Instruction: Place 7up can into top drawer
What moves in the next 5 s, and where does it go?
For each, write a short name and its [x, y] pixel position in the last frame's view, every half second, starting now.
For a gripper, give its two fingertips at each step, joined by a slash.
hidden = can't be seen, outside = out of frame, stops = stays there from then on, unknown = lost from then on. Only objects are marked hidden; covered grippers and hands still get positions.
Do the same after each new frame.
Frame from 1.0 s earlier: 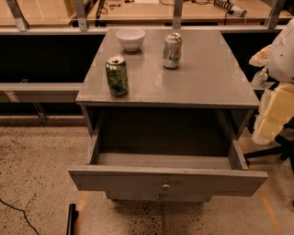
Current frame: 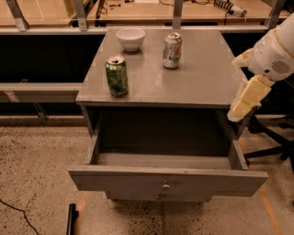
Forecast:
silver 7up can: [172, 50] [172, 50] [172, 50] [172, 50] [172, 50] [172, 51] [171, 51] [171, 51] [171, 51] [184, 45] [196, 39]
robot gripper: [232, 118]/[233, 62] [212, 96]/[223, 52] [202, 87]/[219, 46] [192, 82]/[212, 44] [178, 69]/[199, 36] [170, 57]/[190, 29] [167, 55]/[182, 33] [164, 53]/[175, 37] [164, 52]/[174, 37] [176, 46]/[186, 31] [188, 41]/[198, 25]

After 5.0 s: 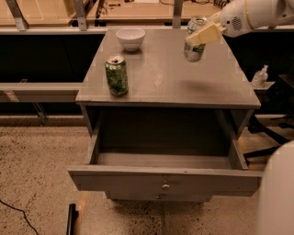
silver 7up can: [196, 39] [197, 65] [197, 88] [198, 103] [195, 118] [189, 130] [184, 134] [182, 138] [181, 141] [184, 143] [185, 143]
robot gripper: [188, 41]/[198, 25] [190, 67]/[200, 50] [191, 91]/[200, 74] [192, 108]/[201, 88] [190, 125]/[197, 104] [184, 137]/[190, 117] [179, 141]/[185, 122] [177, 145]/[182, 124] [174, 147]/[181, 123] [179, 153]/[192, 119] [189, 141]/[198, 115]

